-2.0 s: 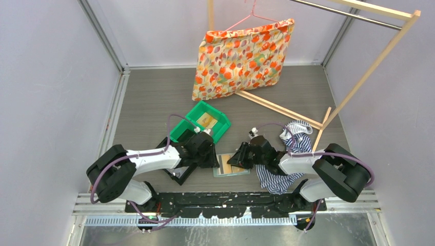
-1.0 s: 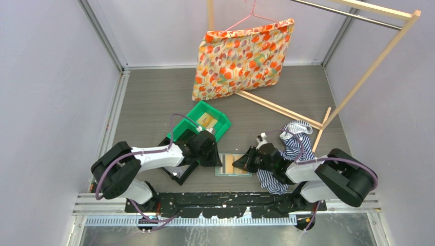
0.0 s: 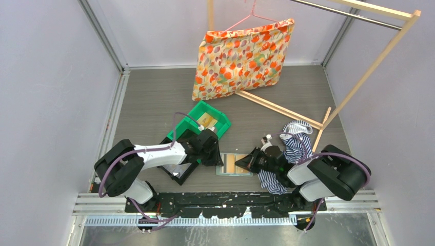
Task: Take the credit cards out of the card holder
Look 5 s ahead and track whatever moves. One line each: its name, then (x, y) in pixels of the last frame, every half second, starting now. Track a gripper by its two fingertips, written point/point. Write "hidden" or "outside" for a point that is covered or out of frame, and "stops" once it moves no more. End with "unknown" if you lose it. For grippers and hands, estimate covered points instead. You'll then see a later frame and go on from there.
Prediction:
robot's left gripper: (220, 165)/(222, 164) (219, 164)/(222, 164) (219, 164)/(220, 164) (220, 164)/(220, 164) (220, 164)/(220, 164) (220, 164)/(220, 164) (217, 165)/(217, 165) (217, 165)/(217, 165) (214, 167)/(214, 167) (210, 167)/(213, 167) (216, 162)/(222, 162)

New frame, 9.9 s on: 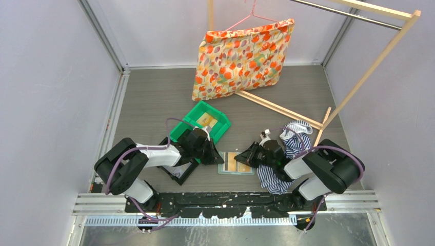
pale green card holder: (237, 163) (237, 166) (238, 167) (239, 167) (239, 167) (241, 168) stops
gold card with black stripe: (230, 162) (231, 163) (232, 164) (233, 165) (234, 166) (236, 166) (240, 167) (243, 168) (243, 164) (245, 167) (240, 164)
plain gold card: (245, 162) (246, 167) (246, 169) (247, 169) (248, 168) (249, 167) (249, 168) stops
robot's left gripper: (224, 162)/(224, 162) (225, 162)/(225, 162) (224, 162)/(224, 162) (224, 169)/(224, 169) (225, 170)/(225, 170) (226, 171)/(226, 171) (224, 171)/(224, 171) (221, 172)/(221, 172) (218, 172)/(218, 172) (217, 159)/(222, 158) (219, 159)/(227, 156)
robot's right gripper: (235, 158)/(235, 158) (238, 162)/(238, 162) (241, 165)/(242, 166) (239, 164)/(241, 166) (238, 165)/(240, 167) (241, 165)/(241, 165) (244, 167)/(245, 167) (247, 168)/(247, 168) (249, 164)/(249, 164) (250, 168)/(250, 168) (245, 163)/(245, 163)

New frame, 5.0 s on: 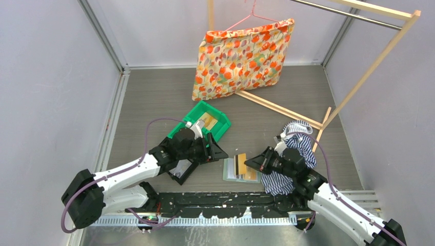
gold card with black stripe: (240, 164) (235, 158) (232, 156) (224, 148) (208, 121) (207, 122) (207, 122) (207, 122) hidden (207, 121) (207, 122)
robot's left gripper: (219, 159)/(227, 156) (226, 158)/(233, 154) (231, 156)/(233, 155) (227, 146)/(227, 146) (216, 115)/(216, 115) (207, 114)/(207, 114) (207, 115)/(212, 120) (208, 114)/(215, 118) (210, 130)/(217, 133) (232, 165)/(239, 165) (239, 167)/(245, 166)
robot's right gripper: (245, 163)/(245, 163) (241, 157)/(241, 157) (238, 156)/(238, 156) (237, 154)/(242, 160) (245, 154)/(254, 160) (249, 157)/(259, 164) (250, 158)/(262, 165) (250, 157)/(262, 163) (248, 156)/(261, 163) (243, 160)/(256, 167) (242, 158)/(255, 165)

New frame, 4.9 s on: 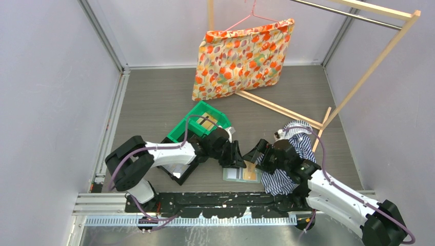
plain gold card: (250, 171) (250, 171) (250, 171) (249, 171) (246, 170) (246, 170) (248, 170) (248, 170) (247, 170) (246, 170) (241, 171)
robot's left gripper: (240, 166)/(245, 165) (234, 168)/(240, 167) (230, 168)/(236, 167) (237, 165)/(243, 163) (239, 167)/(244, 165) (240, 167)/(242, 166) (242, 167)/(242, 167) (242, 168)/(242, 168) (241, 168)/(242, 167) (242, 168)/(242, 168) (236, 169)/(236, 169)

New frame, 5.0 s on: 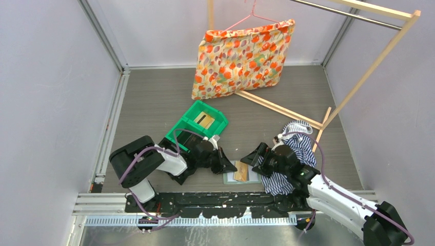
gold card with black stripe: (205, 120) (205, 120) (205, 120) (205, 120) (203, 120) (203, 120) (201, 120) (199, 120) (196, 120) (195, 121) (192, 122)
green plastic bin: (196, 130) (196, 130) (196, 130) (196, 130) (196, 129) (195, 129) (193, 129) (191, 129) (189, 130) stops
black tray: (173, 161) (173, 161) (173, 161) (173, 161) (172, 161) (171, 160) (169, 160) (168, 160) (165, 160) stops
robot's right gripper: (242, 161)/(252, 169) (244, 165)/(250, 170) (245, 166)/(250, 171) (248, 168)/(252, 171) (246, 166)/(251, 171) (249, 166)/(255, 171) (253, 169)/(258, 172) stops

